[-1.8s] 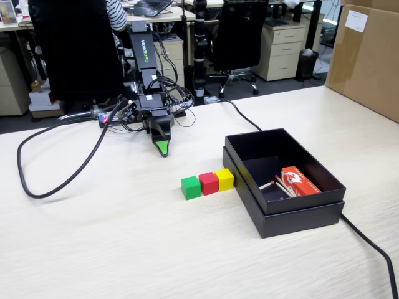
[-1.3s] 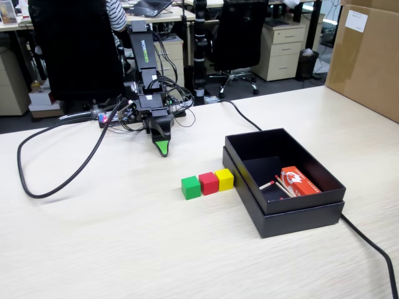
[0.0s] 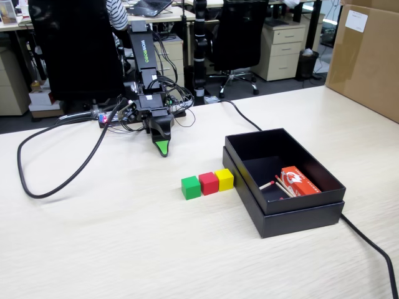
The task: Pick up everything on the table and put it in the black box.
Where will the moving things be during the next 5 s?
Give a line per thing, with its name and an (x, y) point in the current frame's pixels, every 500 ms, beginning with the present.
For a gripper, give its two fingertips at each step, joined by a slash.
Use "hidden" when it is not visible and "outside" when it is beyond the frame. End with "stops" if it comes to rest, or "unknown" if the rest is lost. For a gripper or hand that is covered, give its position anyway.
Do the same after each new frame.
black robot gripper: (165, 156)/(168, 139) (165, 156)/(168, 139) (165, 156)/(168, 139) (165, 156)/(168, 139) (165, 156)/(168, 139) (165, 156)/(168, 139) (165, 156)/(168, 139) (167, 154)/(170, 139) (170, 149)/(173, 143) (178, 163)/(181, 165) (185, 178)/(189, 187)

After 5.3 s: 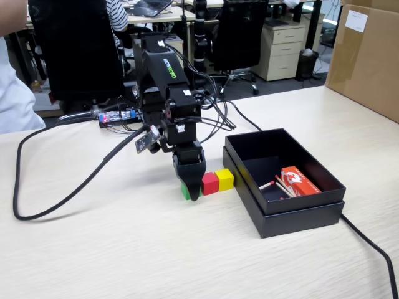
green cube: (191, 188) (186, 169) (255, 123) (267, 164) (266, 170) stops
red cube: (209, 183) (209, 183) (209, 183) (209, 183) (209, 183) (209, 183) (209, 183) (209, 183) (225, 169) (253, 145) (264, 143)
black robot gripper: (190, 186)/(195, 200) (185, 169)/(186, 180) (253, 127)/(268, 129) (261, 165)/(277, 168) (247, 159)/(269, 159) (212, 155)/(225, 157) (203, 171)/(216, 183) (206, 179)/(215, 192) (222, 169)/(232, 181) (248, 147)/(263, 154) (258, 144)/(277, 148)

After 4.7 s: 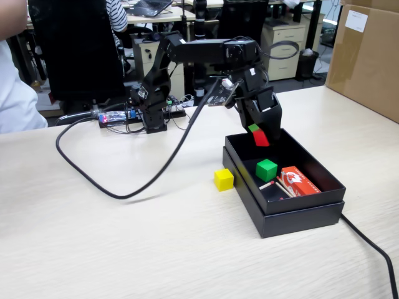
green cube: (266, 170) (267, 171) (267, 171) (267, 171) (267, 171) (267, 171) (267, 171) (267, 171) (267, 171) (267, 171) (275, 168)
red cube: (264, 136) (264, 147) (264, 158) (264, 160) (265, 160) (266, 159) (266, 159) (266, 159) (266, 159) (266, 159) (260, 164)
yellow cube: (224, 179) (224, 179) (224, 179) (224, 179) (224, 179) (224, 179) (224, 179) (225, 176) (238, 164) (251, 152) (256, 168)
black robot gripper: (259, 138)/(276, 144) (258, 148)/(278, 150) (256, 158)/(281, 157) (241, 161)/(262, 163) (221, 161)/(239, 169) (211, 166)/(226, 178) (215, 176)/(229, 189) (221, 177)/(226, 188) (233, 166)/(240, 176) (245, 155)/(255, 164) (250, 159)/(263, 165)

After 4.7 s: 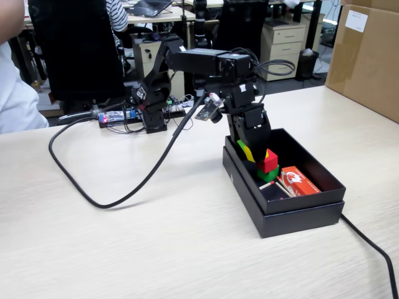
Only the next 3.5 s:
green cube: (267, 171) (279, 166) stops
red cube: (267, 161) (256, 166) stops
yellow cube: (256, 151) (256, 179) (252, 180) stops
red-tipped matchstick: (266, 186) (269, 189) (273, 192) stops
black robot gripper: (250, 154)/(261, 163) (250, 163)/(265, 167) (239, 135)/(258, 131) (213, 142)/(227, 134) (187, 149)/(197, 137) (161, 156)/(166, 140) (164, 156)/(169, 140) (165, 156)/(170, 140)

